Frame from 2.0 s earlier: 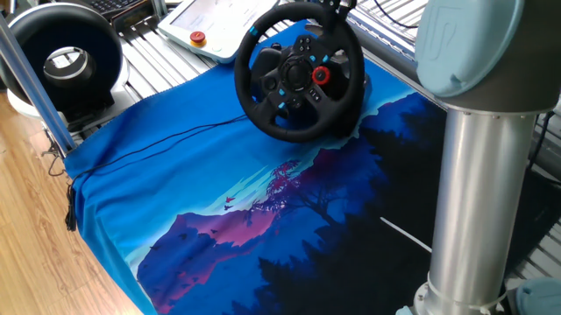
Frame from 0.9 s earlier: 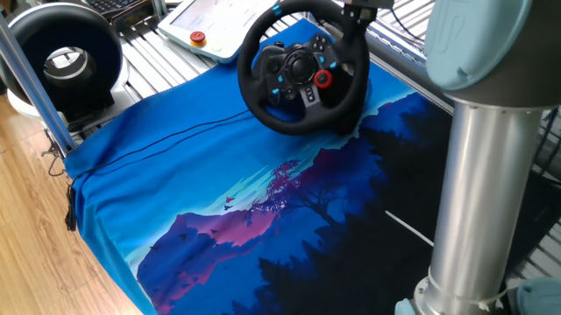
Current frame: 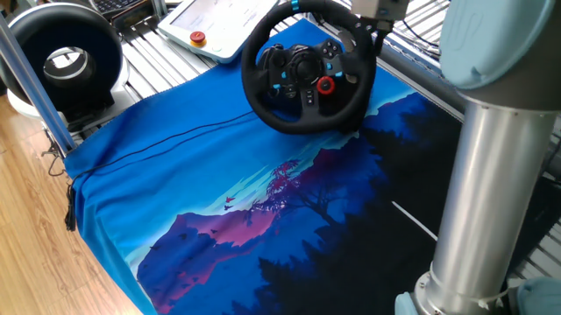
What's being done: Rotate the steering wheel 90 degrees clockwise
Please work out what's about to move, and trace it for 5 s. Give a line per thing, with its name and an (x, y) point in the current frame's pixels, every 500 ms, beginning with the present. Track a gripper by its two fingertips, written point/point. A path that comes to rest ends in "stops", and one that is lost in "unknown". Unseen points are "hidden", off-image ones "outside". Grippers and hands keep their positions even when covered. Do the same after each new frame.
gripper: (360, 58)/(374, 57) (368, 51)/(383, 52) (347, 41)/(362, 41) (337, 37)/(343, 37) (342, 39)/(347, 39) (351, 44)/(353, 44) (347, 56)/(349, 56) (364, 63)/(366, 63) (358, 64)/(368, 65) (362, 55)/(373, 57) (357, 49)/(370, 48)

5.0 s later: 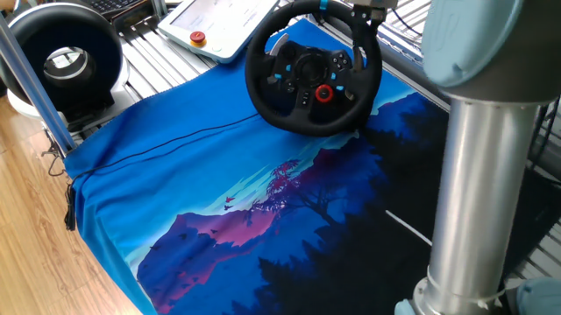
black steering wheel: (313, 67) (309, 75) (309, 78) (299, 70) (295, 65) stops
gripper: (357, 49)/(370, 48) (365, 68)/(375, 62) (371, 77)/(381, 71) (365, 101)/(376, 93) (369, 109)/(381, 101) (371, 80)/(383, 77) (339, 70)/(351, 68) (343, 69)/(354, 69) (366, 65)/(377, 66) (371, 61)/(384, 61) (378, 52)/(392, 52)

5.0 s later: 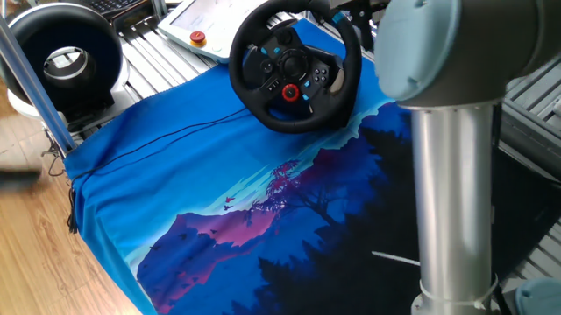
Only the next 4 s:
gripper: (379, 52)/(393, 52) (396, 46)/(410, 46) (398, 46)/(413, 45) (389, 52)/(403, 52) (377, 59)/(392, 58) (376, 58)/(391, 54) (361, 60)/(377, 55) (330, 77)/(347, 70) (325, 75)/(339, 66)

